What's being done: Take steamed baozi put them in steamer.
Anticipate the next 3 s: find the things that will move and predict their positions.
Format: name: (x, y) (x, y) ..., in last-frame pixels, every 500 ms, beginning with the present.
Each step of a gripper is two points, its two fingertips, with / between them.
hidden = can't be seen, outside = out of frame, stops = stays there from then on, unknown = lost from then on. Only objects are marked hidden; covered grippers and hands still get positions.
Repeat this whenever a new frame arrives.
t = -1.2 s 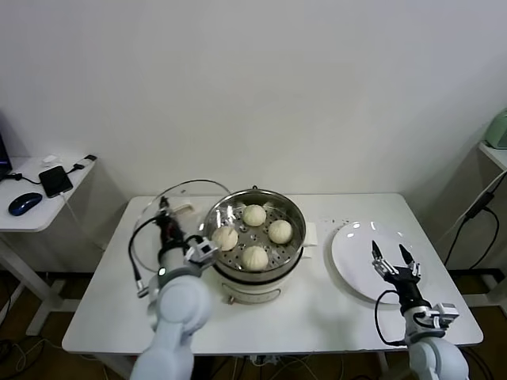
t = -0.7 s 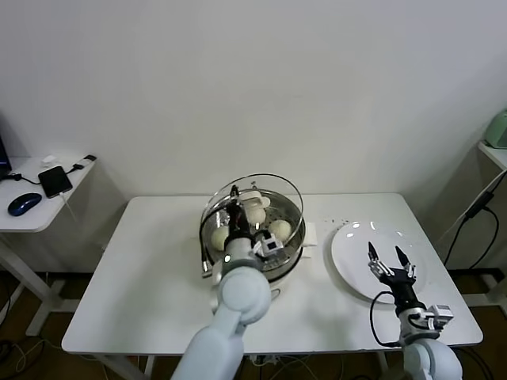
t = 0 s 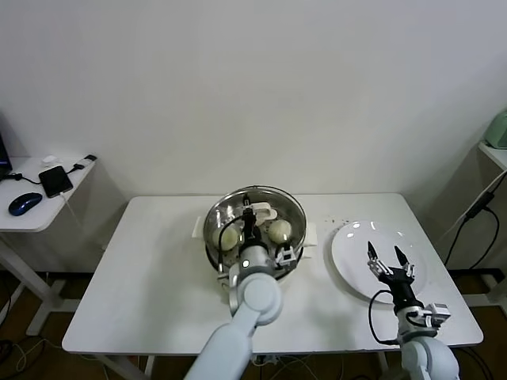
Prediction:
robot's left gripper: (244, 196)/(245, 199) (245, 200)/(245, 203) (243, 201)/(244, 203) (243, 198)/(245, 208) (246, 199)/(254, 222) (216, 200)/(231, 223) (167, 219)/(200, 232)
robot's right gripper: (397, 250)/(371, 244) (397, 250)/(371, 244) (396, 251)/(370, 245) (396, 251)/(370, 245) (396, 250)/(369, 245) (391, 253)/(364, 248) (383, 262)/(355, 260)

